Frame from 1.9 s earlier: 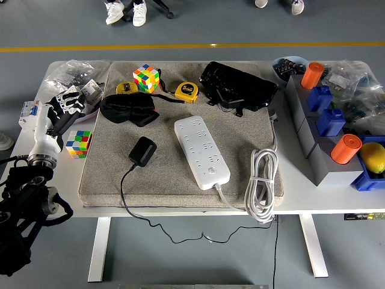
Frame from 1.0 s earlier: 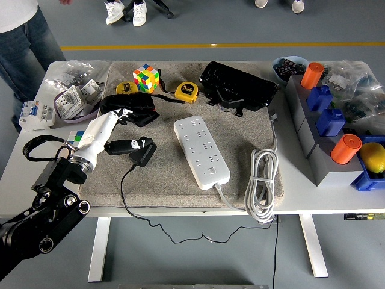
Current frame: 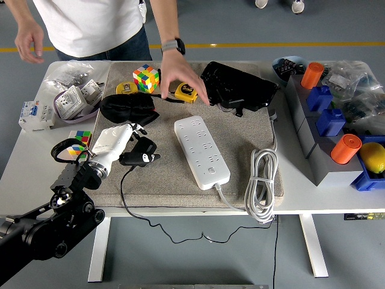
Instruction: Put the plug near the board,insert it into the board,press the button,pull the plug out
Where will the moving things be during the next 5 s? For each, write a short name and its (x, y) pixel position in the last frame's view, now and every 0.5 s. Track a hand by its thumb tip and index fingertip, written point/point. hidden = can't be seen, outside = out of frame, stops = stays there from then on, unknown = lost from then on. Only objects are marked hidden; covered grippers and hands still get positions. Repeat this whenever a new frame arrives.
black power adapter plug: (143, 151) (143, 152) (143, 148) (161, 135) (165, 143) (166, 148) (164, 150) stops
white power strip: (202, 152) (196, 155) (185, 155) stops
left robot hand: (159, 157)/(146, 134) (155, 158)/(147, 136) (153, 154)/(148, 132) (170, 144)/(166, 120) (172, 151)/(171, 128) (173, 157)/(174, 133) (172, 158)/(172, 135) stops
human hand on the left: (40, 55)/(42, 61) (31, 30)/(32, 36) (48, 34)/(47, 40) (49, 30)/(49, 35) (94, 46)/(96, 53) (134, 50)/(140, 60) (166, 61)/(175, 76) (188, 101)/(198, 116) (197, 112)/(208, 128) (202, 111)/(209, 129) (202, 110)/(209, 129)
human hand on the right: (164, 98)/(200, 97) (168, 132)/(204, 135) (159, 131)/(198, 140) (162, 119)/(197, 134) (163, 64)/(179, 72) (164, 31)/(168, 35) outside outside outside outside outside

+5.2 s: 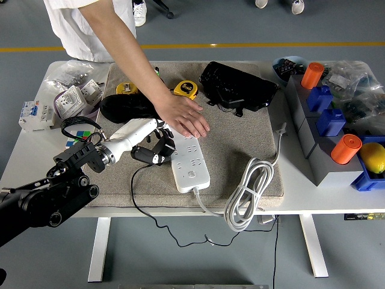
glossy black plastic housing: (238, 88) (238, 88) (238, 88) (238, 88) (238, 88) (238, 88) (252, 89) stops
left robot hand: (170, 159)/(173, 137) (170, 161)/(177, 131) (176, 151)/(173, 117) (173, 149)/(164, 126) (171, 153)/(164, 135) (170, 157)/(165, 137) (180, 155)/(173, 136) (185, 152)/(182, 137) (183, 150)/(180, 135) (176, 152)/(174, 134) (176, 157)/(170, 138)
human hand on the left: (202, 109)/(209, 129) (202, 108)/(209, 129) (199, 107)/(208, 126) (181, 99)/(189, 115) (199, 90)/(202, 105) (233, 73)/(232, 87) (253, 64)/(259, 78) (234, 66)/(244, 86) (178, 106)/(188, 123) (177, 109)/(188, 123) (177, 110)/(189, 123)

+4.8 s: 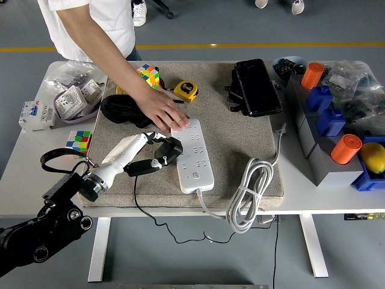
black power adapter plug: (168, 151) (169, 150) (173, 149) stops
left robot hand: (171, 158)/(167, 140) (183, 155)/(175, 136) (192, 155)/(188, 140) (197, 155)/(194, 140) (200, 156)/(196, 142) (200, 157)/(196, 143) (202, 146)/(197, 132) (191, 175)/(197, 151) (189, 189)/(204, 166) (188, 193)/(202, 171) (187, 196)/(202, 174)
human hand on the left: (177, 110)/(189, 123) (177, 110)/(189, 123) (178, 109)/(189, 123) (180, 109)/(189, 124) (194, 111)/(205, 131) (194, 112)/(205, 131) (193, 114)/(205, 127) stops

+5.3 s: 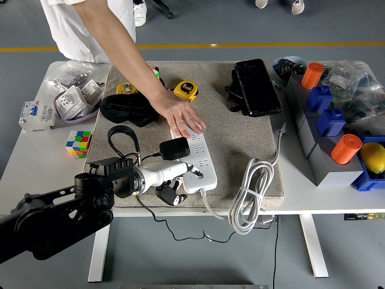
left robot hand: (186, 196)/(202, 175) (193, 177)/(206, 155) (200, 147)/(201, 129) (182, 124)/(182, 115) (167, 115)/(171, 112) (169, 114)/(172, 111) (199, 150)/(205, 135) (205, 185)/(218, 160) (192, 192)/(208, 167) (188, 194)/(203, 171) (186, 196)/(201, 174)

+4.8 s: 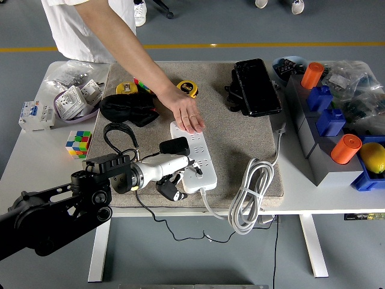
black power adapter plug: (174, 149) (174, 149) (174, 149) (174, 149) (174, 149) (174, 149) (174, 149) (174, 149) (176, 147) (171, 140) (145, 133)
left robot hand: (186, 196)/(201, 173) (186, 196)/(200, 175) (185, 197)/(202, 176) (193, 170)/(204, 150) (193, 155)/(194, 133) (185, 161)/(181, 130) (186, 163)/(182, 134) (186, 158)/(180, 136) (187, 155)/(181, 134) (184, 148)/(177, 127) (159, 140)/(151, 120)
human hand on the left: (195, 109)/(204, 126) (195, 109)/(204, 126) (195, 109)/(205, 126) (195, 109)/(204, 126) (195, 109)/(204, 126) (195, 109)/(204, 126) (195, 109)/(204, 126) (195, 109)/(204, 126) (195, 109)/(204, 126) (189, 99)/(198, 116) (167, 58)/(174, 75)

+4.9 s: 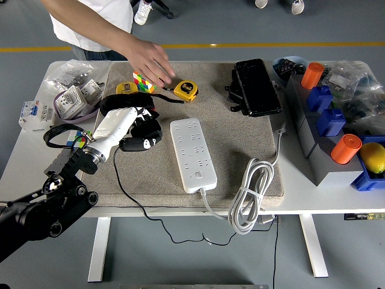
black power adapter plug: (146, 131) (140, 138) (135, 143) (134, 147) stops
left robot hand: (160, 138)/(153, 118) (153, 145)/(145, 126) (148, 149)/(140, 130) (146, 153)/(137, 127) (126, 131)/(115, 100) (103, 105)/(85, 87) (100, 108)/(86, 92) (98, 107)/(83, 93) stops

